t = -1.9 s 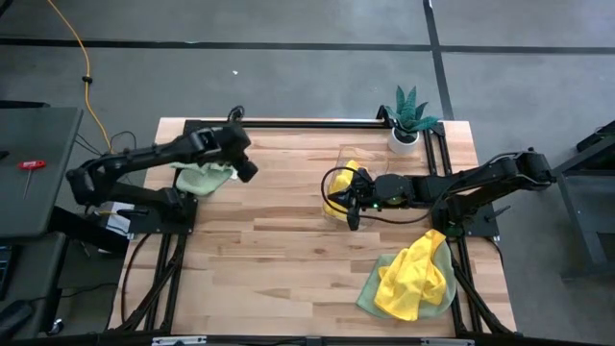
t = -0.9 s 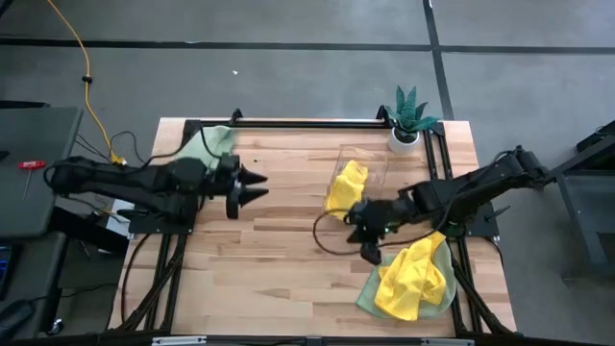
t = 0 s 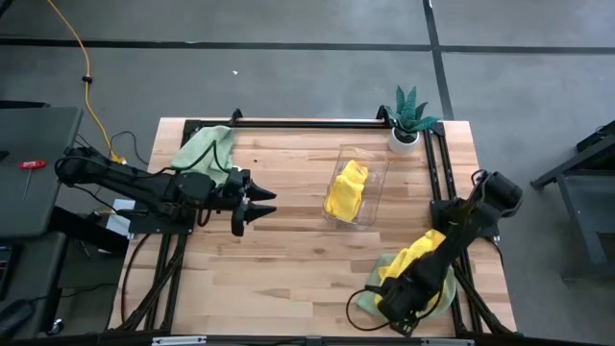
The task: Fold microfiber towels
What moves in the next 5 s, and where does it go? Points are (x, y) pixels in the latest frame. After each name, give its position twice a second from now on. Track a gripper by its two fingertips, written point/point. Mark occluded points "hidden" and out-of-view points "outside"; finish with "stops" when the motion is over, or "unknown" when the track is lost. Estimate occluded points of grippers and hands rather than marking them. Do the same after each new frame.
yellow microfiber towel: (411, 278) (411, 278) (411, 277) (409, 275) (382, 265) (307, 239) (297, 246) (303, 250) stops
robot's left gripper: (278, 197)/(277, 209) (278, 197)/(277, 209) (278, 197)/(277, 209) (278, 197)/(277, 209) (278, 194)/(277, 207) (272, 199)/(268, 212) (263, 191)/(261, 205) (286, 218)/(287, 230) (299, 237)/(300, 244) (299, 244)/(299, 244) (301, 231)/(302, 232)
robot's right gripper: (410, 324)/(417, 311) (408, 326)/(416, 316) (408, 322)/(413, 317) (410, 319)/(410, 318) (369, 250)/(369, 250) (326, 219)/(326, 219) (334, 267)/(334, 267) (368, 281)/(368, 281) (364, 285)/(364, 285) stops

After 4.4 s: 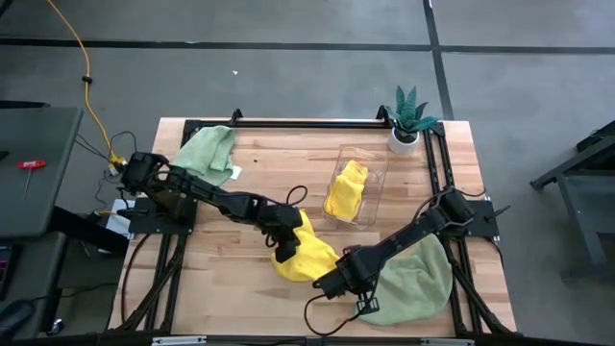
yellow microfiber towel: (305, 251) (305, 251) (305, 251) (305, 251) (305, 240) (284, 178) (281, 186) (280, 219) (281, 235) (281, 240) (282, 241)
robot's left gripper: (299, 244)/(299, 244) (301, 233)/(301, 233) (297, 232)/(300, 242) (299, 238)/(301, 244) (296, 229)/(296, 229) (259, 139)/(259, 139) (251, 175)/(251, 175) (255, 258)/(255, 258) (244, 285)/(244, 291) (236, 273)/(233, 285) (264, 214)/(268, 224)
robot's right gripper: (362, 286)/(362, 286) (360, 286)/(360, 286) (359, 287)/(359, 287) (358, 288)/(358, 288) (357, 279)/(357, 279) (319, 195)/(319, 195) (317, 209)/(317, 209) (323, 263)/(323, 263) (327, 280)/(326, 277) (354, 275)/(349, 260) (312, 235)/(315, 227)

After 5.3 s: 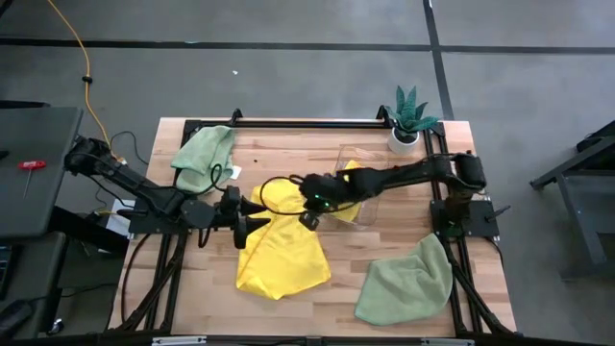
folded yellow towel: (346, 190) (356, 187) (365, 184) stops
clear plastic container: (356, 186) (365, 183) (374, 179) stops
robot's left gripper: (268, 210)/(271, 221) (268, 210)/(271, 220) (265, 206)/(270, 212) (274, 204)/(280, 209) (274, 203)/(283, 210) (276, 208)/(282, 213) (277, 202)/(277, 202) (251, 186)/(251, 186) (246, 182)/(246, 182) (252, 180)/(252, 180) (249, 177)/(251, 180)
robot's right gripper: (304, 209)/(304, 208) (334, 207)/(334, 207) (335, 203)/(335, 203) (338, 191)/(338, 191) (340, 192)/(340, 192) (340, 190)/(340, 190) (331, 198)/(331, 198) (311, 237)/(311, 237) (321, 265)/(321, 265) (330, 276)/(330, 276) (330, 278)/(330, 278)

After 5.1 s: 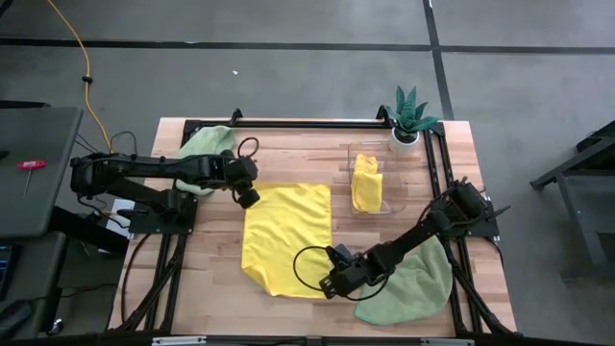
robot's left gripper: (247, 177)/(250, 181) (252, 180)/(257, 191) (261, 239)/(261, 251) (254, 252)/(257, 260) (259, 271)/(258, 280) (258, 275)/(257, 284) (258, 277)/(258, 286) (262, 294)/(259, 303) (237, 306)/(233, 314) (242, 288)/(239, 297) (247, 296)/(243, 306)
robot's right gripper: (329, 279)/(329, 279) (335, 271)/(335, 271) (330, 260)/(330, 260) (327, 255)/(327, 255) (327, 255)/(327, 255) (327, 256)/(327, 256) (327, 257)/(327, 257) (327, 258)/(327, 258) (327, 261)/(327, 261) (326, 269)/(326, 269) (346, 283)/(346, 283)

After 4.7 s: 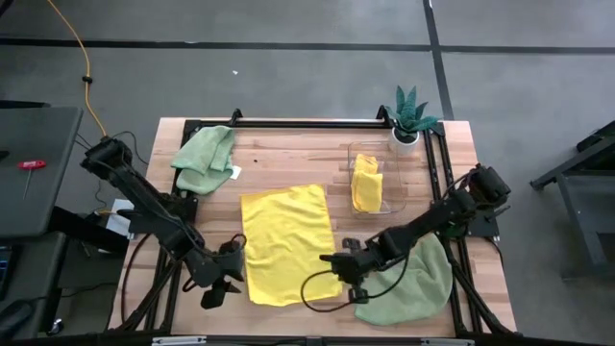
yellow microfiber towel: (289, 245) (289, 245) (289, 245) (289, 245) (289, 245) (289, 245) (289, 245) (288, 241) (287, 234) (286, 227) (287, 223)
robot's left gripper: (243, 283)/(240, 293) (252, 300)/(249, 310) (254, 299)/(251, 309) (254, 303)/(254, 304) (252, 305)/(252, 305) (252, 305)/(252, 305) (251, 304)/(251, 304) (248, 304)/(248, 304) (247, 282)/(247, 282) (248, 230)/(248, 230) (249, 209)/(249, 209)
robot's right gripper: (338, 279)/(338, 279) (345, 282)/(345, 282) (344, 279)/(344, 279) (334, 277)/(334, 277) (342, 296)/(336, 287) (342, 299)/(336, 292) (341, 296)/(339, 294) (340, 295)/(339, 295) (323, 264)/(323, 264) (319, 220)/(319, 220) (326, 201)/(326, 201)

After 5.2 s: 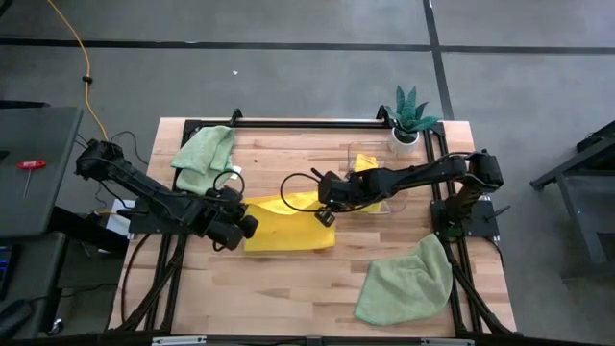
yellow microfiber towel: (287, 221) (287, 221) (289, 220) (289, 219) (289, 218) (289, 217) (289, 217) (286, 220) (282, 226) (286, 241) (290, 256)
robot's left gripper: (247, 205)/(247, 205) (245, 202)/(245, 202) (242, 197)/(243, 197) (238, 194)/(244, 198) (241, 191)/(249, 200) (253, 225)/(254, 238) (250, 238)/(249, 250) (246, 249)/(245, 256) (245, 253)/(245, 254) (245, 253)/(245, 253) (241, 278)/(241, 278)
robot's right gripper: (326, 201)/(326, 201) (327, 195)/(327, 195) (327, 188)/(327, 188) (325, 187)/(331, 181) (319, 193)/(327, 181) (310, 224)/(314, 209) (315, 228)/(320, 214) (320, 233)/(323, 219) (324, 257)/(319, 243) (326, 251)/(324, 242) (339, 275)/(339, 275)

